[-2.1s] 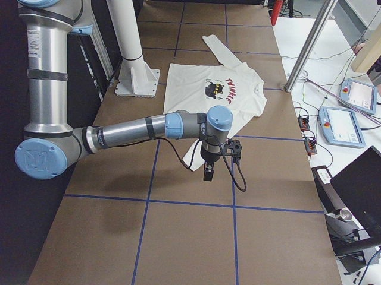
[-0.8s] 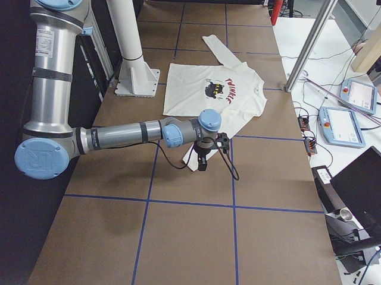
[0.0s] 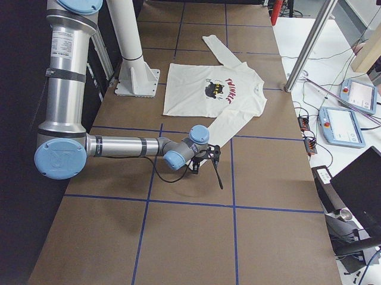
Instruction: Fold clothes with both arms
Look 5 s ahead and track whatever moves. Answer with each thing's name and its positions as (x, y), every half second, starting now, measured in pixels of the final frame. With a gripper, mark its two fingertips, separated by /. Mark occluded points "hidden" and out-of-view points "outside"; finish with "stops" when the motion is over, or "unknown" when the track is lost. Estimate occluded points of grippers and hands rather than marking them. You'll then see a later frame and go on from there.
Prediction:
robot's left gripper: outside outside outside outside outside outside outside outside outside outside (219, 10)/(217, 14)
robot's right gripper: (197, 159)/(196, 171) (194, 167)/(194, 168) (195, 166)/(194, 168) (195, 163)/(194, 173) (194, 165)/(193, 173) (194, 166)/(194, 166) (206, 121)/(206, 121) (214, 69)/(214, 69) (217, 51)/(217, 51) (218, 46)/(217, 52) (229, 54)/(225, 66)

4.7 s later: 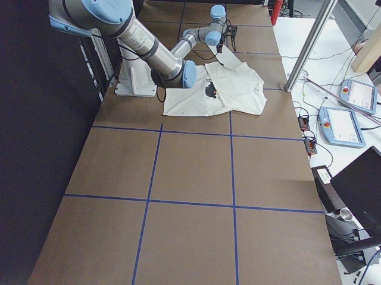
robot's left gripper: outside/(219, 0) (217, 21)/(215, 25) (215, 32)/(213, 36) (214, 34)/(213, 37) (214, 34)/(213, 37) (214, 35)/(214, 37) (215, 35)/(215, 35) (221, 33)/(221, 33) (222, 55)/(222, 55) (220, 94)/(220, 94) (225, 77)/(226, 79)
robot's right gripper: (223, 44)/(221, 53) (233, 71)/(227, 84) (232, 91)/(225, 105) (231, 92)/(224, 106) (231, 93)/(224, 107) (230, 93)/(223, 107) (229, 93)/(223, 107) (232, 94)/(225, 109) (230, 108)/(224, 124) (229, 119)/(224, 137) (224, 116)/(219, 132)

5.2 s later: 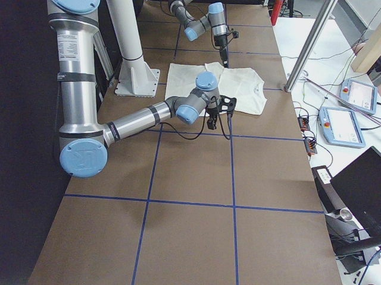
robot's left gripper: (225, 65)/(226, 66) (222, 49)/(221, 51) (221, 50)/(220, 53) (221, 51)/(220, 54) (221, 51)/(221, 54) (219, 51)/(220, 54) (197, 59)/(199, 63) (179, 60)/(181, 64) (173, 62)/(174, 65) (172, 64)/(172, 65) (171, 62)/(171, 62)
robot's right gripper: (219, 111)/(214, 126) (190, 96)/(183, 107) (173, 103)/(167, 113) (168, 109)/(162, 117) (165, 113)/(164, 115) (164, 111)/(164, 111) (163, 106)/(163, 106) stops

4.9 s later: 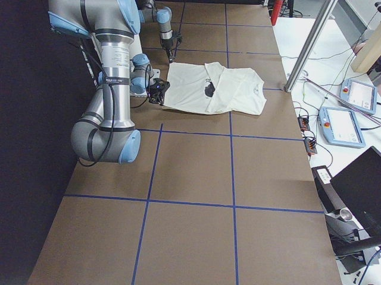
cream long-sleeve printed shirt: (214, 89) (215, 88) (216, 86) (220, 86) (224, 87) (228, 87) (228, 87) (228, 87) (227, 87) (225, 88) (217, 90)
robot's left gripper: (171, 63)/(171, 63) (166, 51)/(166, 51) (183, 44)/(183, 44) (224, 46)/(224, 46) (240, 52)/(240, 52) (240, 53)/(240, 53) (238, 50)/(238, 51) stops
robot's right gripper: (162, 105)/(162, 105) (159, 97)/(159, 97) (182, 91)/(182, 92) (225, 100)/(225, 101) (244, 105)/(244, 106) (248, 101)/(245, 106) (222, 102)/(217, 110) (208, 107)/(203, 115) (206, 110)/(205, 113) (205, 106)/(205, 106) (170, 98)/(170, 98)

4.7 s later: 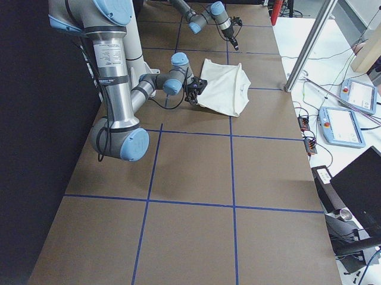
cream long-sleeve printed shirt: (224, 88) (210, 93) (197, 98) (190, 100) (190, 100) (190, 100) (194, 98) (204, 93) (214, 88) stops
robot's left gripper: (237, 49)/(238, 50) (233, 50)/(233, 51) (208, 61)/(209, 62) (192, 69)/(193, 71) (194, 69)/(196, 71) (196, 70)/(198, 72) (197, 71)/(198, 71) (211, 64)/(211, 65) (240, 65)/(240, 65) (238, 59)/(240, 60) (229, 52)/(231, 52)
robot's right gripper: (195, 102)/(195, 102) (152, 96)/(151, 97) (172, 92)/(166, 100) (188, 93)/(179, 103) (189, 93)/(180, 104) (189, 93)/(180, 104) (189, 93)/(180, 104) (189, 93)/(180, 104) (190, 91)/(181, 102) (193, 86)/(185, 96) (191, 89)/(187, 99)

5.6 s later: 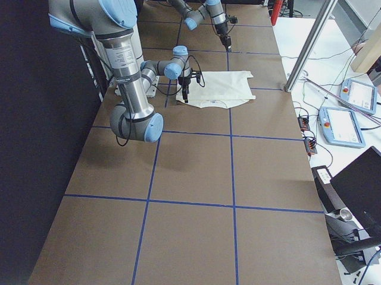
robot's right gripper: (187, 94)/(187, 103) (186, 97)/(186, 105) (182, 108)/(183, 117) (185, 101)/(187, 109) (190, 93)/(192, 101) (188, 101)/(190, 108) (188, 105)/(190, 113) (189, 93)/(185, 101) (188, 92)/(180, 99) (188, 94)/(180, 100) (186, 97)/(179, 101)

